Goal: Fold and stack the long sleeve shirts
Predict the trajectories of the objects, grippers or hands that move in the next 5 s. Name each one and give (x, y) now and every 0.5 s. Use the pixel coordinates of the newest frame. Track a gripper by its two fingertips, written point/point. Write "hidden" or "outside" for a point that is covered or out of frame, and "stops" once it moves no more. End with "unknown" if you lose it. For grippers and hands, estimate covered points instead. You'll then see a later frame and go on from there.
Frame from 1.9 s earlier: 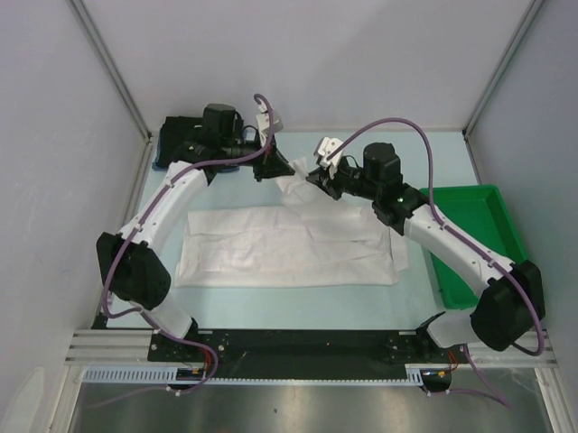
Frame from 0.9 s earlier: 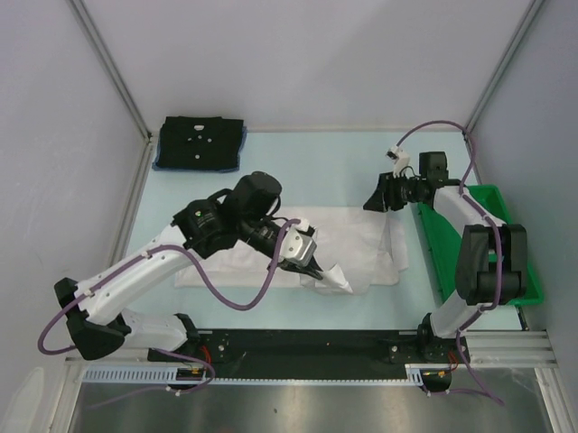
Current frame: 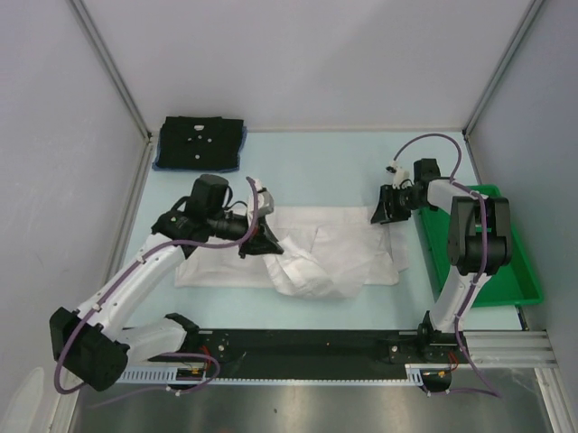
white long sleeve shirt: (293, 248) (292, 247) (292, 246) (292, 246) (292, 246) (292, 246) (292, 244) (287, 230) (281, 221) stops
robot's left gripper: (284, 251)/(284, 251) (242, 234)/(242, 234) (220, 232)/(220, 232) (204, 225)/(223, 235) (214, 209)/(224, 224) (215, 200)/(225, 214) (216, 199)/(227, 213) (205, 199)/(218, 210) (201, 219)/(214, 229) (202, 239)/(206, 243) (203, 253)/(206, 256)
robot's right gripper: (372, 221)/(380, 221) (374, 223)/(383, 223) (374, 224)/(383, 223) (375, 203)/(388, 200) (394, 226)/(404, 226) (395, 233)/(405, 233) (397, 232)/(397, 232) (385, 186)/(385, 186) (347, 149)/(348, 149) (358, 127)/(371, 120) (364, 201)/(375, 203)

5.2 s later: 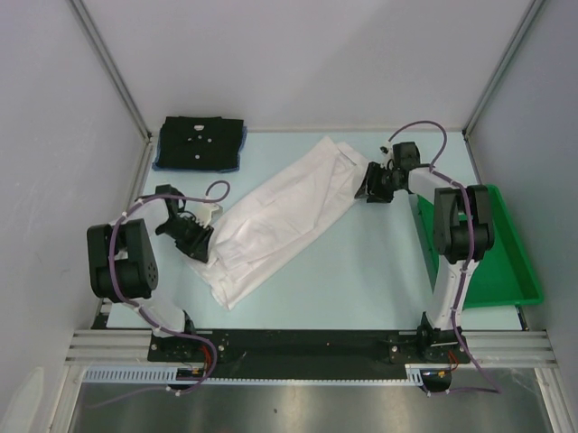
white long sleeve shirt: (280, 220) (291, 212) (297, 205) (300, 218) (305, 222) (314, 224) (315, 224) (315, 223) (316, 221) (317, 219) (318, 203)
robot's left gripper: (202, 256)/(207, 261) (193, 230)/(203, 237) (218, 241)/(225, 246) (233, 270)/(233, 270) (240, 285)/(241, 285) (260, 294)/(262, 299) (254, 253)/(251, 283) (267, 288)/(255, 312) (276, 298)/(272, 304) (275, 300)/(275, 300) (286, 246)/(286, 246)
robot's right gripper: (356, 197)/(367, 200) (364, 185)/(364, 185) (369, 180)/(381, 186) (323, 242)/(335, 251) (340, 254)/(340, 254) (354, 251)/(364, 257) (363, 261)/(369, 241) (357, 323)/(347, 300) (343, 313)/(341, 308) (338, 301)/(338, 301) (339, 244)/(339, 244)

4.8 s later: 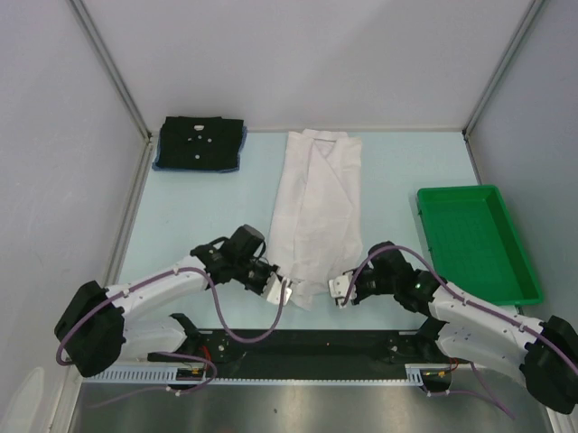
white long sleeve shirt: (317, 217) (318, 194) (319, 185) stops
robot's left gripper: (280, 285)/(280, 285) (295, 196)/(295, 196) (297, 179)/(297, 179) (289, 156)/(294, 178) (288, 191)/(296, 198) (294, 225)/(303, 217) (295, 217)/(304, 211) (301, 205)/(310, 195) (308, 188)/(317, 180) (297, 185)/(308, 177) (303, 213)/(313, 209)
robot's right gripper: (336, 281)/(336, 281) (339, 196)/(339, 196) (344, 174)/(344, 174) (346, 173)/(357, 151) (320, 190)/(333, 186) (326, 215)/(336, 226) (329, 197)/(338, 210) (334, 186)/(341, 201) (325, 174)/(330, 190) (342, 166)/(348, 181) (318, 195)/(326, 207)

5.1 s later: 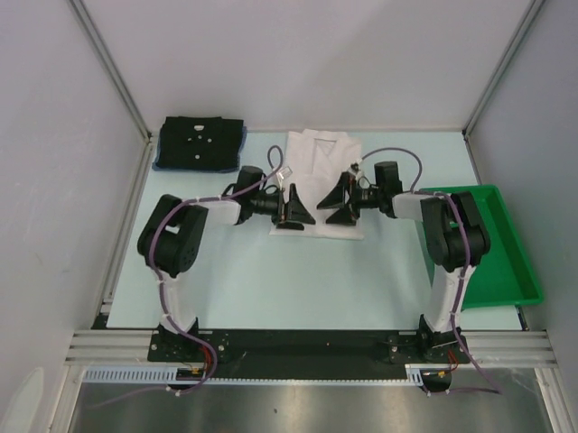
white long sleeve shirt: (319, 186) (319, 186) (319, 186) (319, 186) (319, 187) (319, 187) (319, 187) (319, 187) (318, 195) (315, 225) (313, 230)
robot's left gripper: (304, 227)/(315, 221) (289, 237)/(301, 231) (304, 232)/(317, 226) (267, 230)/(279, 221) (301, 186)/(313, 181) (270, 188)/(284, 184) (290, 214)/(294, 238) (304, 231)/(303, 241) (303, 238)/(303, 238) (300, 278)/(300, 278) (305, 243)/(305, 243)
robot's right gripper: (318, 207)/(326, 220) (335, 217)/(344, 231) (320, 224)/(328, 238) (352, 220)/(360, 238) (331, 177)/(337, 190) (344, 178)/(352, 190) (322, 176)/(331, 180) (319, 191)/(323, 192) (320, 195)/(324, 196) (319, 194)/(323, 195) (327, 188)/(334, 189)

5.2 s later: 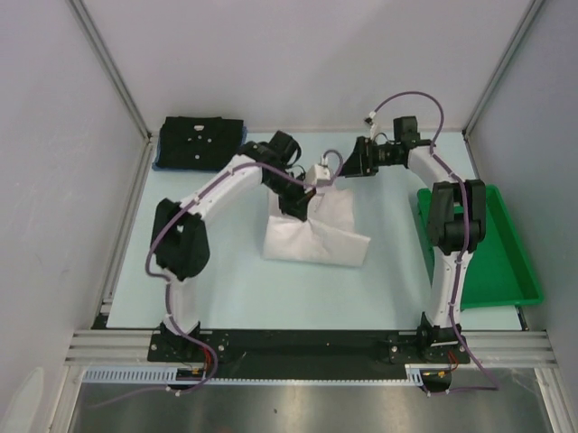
white long sleeve shirt: (312, 227) (313, 220) (312, 219) (312, 219) (312, 219) (312, 219) (312, 218) (311, 208) (310, 205) (309, 202) (307, 199)
robot's left gripper: (306, 220)/(306, 220) (302, 207)/(302, 207) (287, 201)/(292, 205) (269, 199)/(276, 201) (268, 198)/(275, 200) (267, 203)/(274, 205) (272, 202)/(272, 202) (269, 176)/(269, 176) stops
robot's right gripper: (337, 175)/(344, 175) (347, 180)/(355, 183) (350, 199)/(358, 202) (349, 209)/(355, 211) (350, 203)/(355, 204) (353, 204)/(353, 204) (352, 200)/(352, 200) (351, 175)/(351, 175) (347, 175)/(347, 175) (347, 177)/(347, 177) (342, 171)/(342, 171)

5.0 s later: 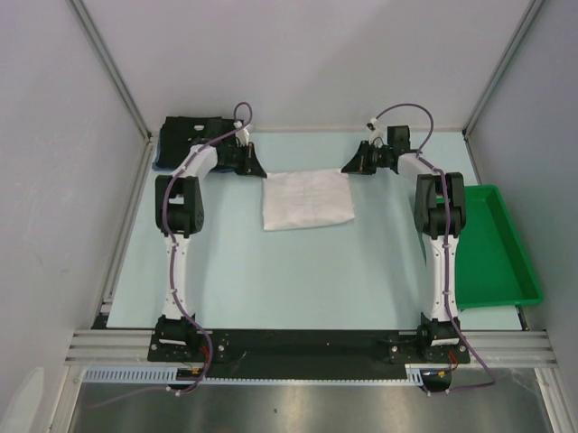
robot's left gripper: (266, 176)/(266, 176) (254, 182)/(262, 181) (293, 215)/(299, 214) (279, 224)/(286, 217) (271, 217)/(277, 213) (285, 228)/(293, 221) (298, 189)/(309, 187) (283, 194)/(295, 183) (253, 187)/(267, 180) (191, 150)/(213, 149) (182, 169)/(206, 171)
robot's right gripper: (342, 171)/(342, 171) (343, 168)/(354, 172) (324, 183)/(331, 185) (334, 206)/(340, 216) (354, 201)/(358, 206) (337, 222)/(341, 227) (325, 167)/(332, 176) (323, 171)/(331, 182) (329, 169)/(343, 169) (269, 229)/(272, 217) (264, 238)/(265, 233)

